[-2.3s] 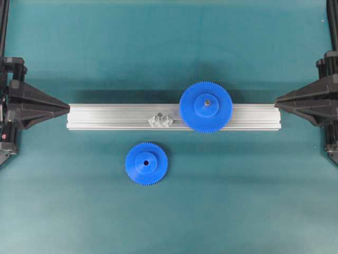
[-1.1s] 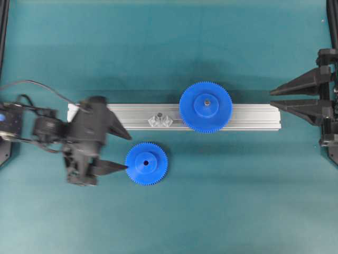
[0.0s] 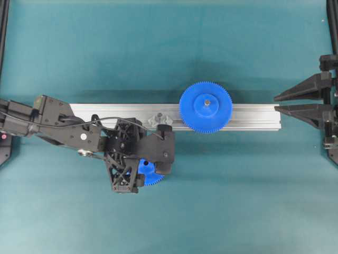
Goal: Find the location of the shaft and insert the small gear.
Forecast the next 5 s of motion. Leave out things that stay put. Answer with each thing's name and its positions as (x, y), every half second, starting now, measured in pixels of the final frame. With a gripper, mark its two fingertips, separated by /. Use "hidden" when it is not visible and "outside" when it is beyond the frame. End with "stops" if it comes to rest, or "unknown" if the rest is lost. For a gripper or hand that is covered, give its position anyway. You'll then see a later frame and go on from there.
small blue gear: (146, 164) (147, 164) (147, 164) (147, 163) (149, 162) (155, 161) (157, 141) (159, 120) (160, 116) stops
robot's left gripper: (156, 140)/(153, 174) (158, 135)/(156, 169) (159, 138)/(157, 172) (161, 139)/(159, 172) (159, 141)/(157, 169) (170, 140)/(167, 167) (170, 114)/(166, 142) (174, 95)/(171, 122) (175, 91)/(173, 117) (175, 86)/(172, 113) (171, 85)/(169, 111)
robot's right gripper: (288, 104)/(288, 88) (289, 105)/(288, 89) (288, 107)/(288, 90) (289, 106)/(289, 90) (291, 106)/(290, 90) (293, 106)/(292, 89) (295, 105)/(294, 89) (297, 105)/(297, 89) (298, 106)/(298, 90) (300, 103)/(300, 87) (300, 104)/(300, 87)

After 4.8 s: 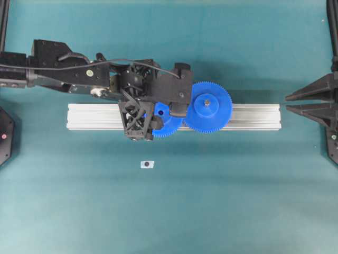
robot's left gripper: (173, 86)/(170, 112) (170, 85)/(169, 111) (176, 84)/(174, 116) (186, 66)/(186, 91) (171, 88)/(171, 91) (165, 96)/(166, 99) (159, 99)/(159, 101) (172, 97)/(172, 99) (167, 105)/(167, 107) stops

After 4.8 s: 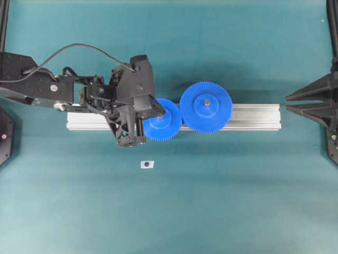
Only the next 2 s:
robot's left gripper: (167, 105)/(167, 107) (156, 109)/(156, 112) (140, 112)/(140, 117) (129, 110)/(128, 116) (126, 110)/(126, 116)

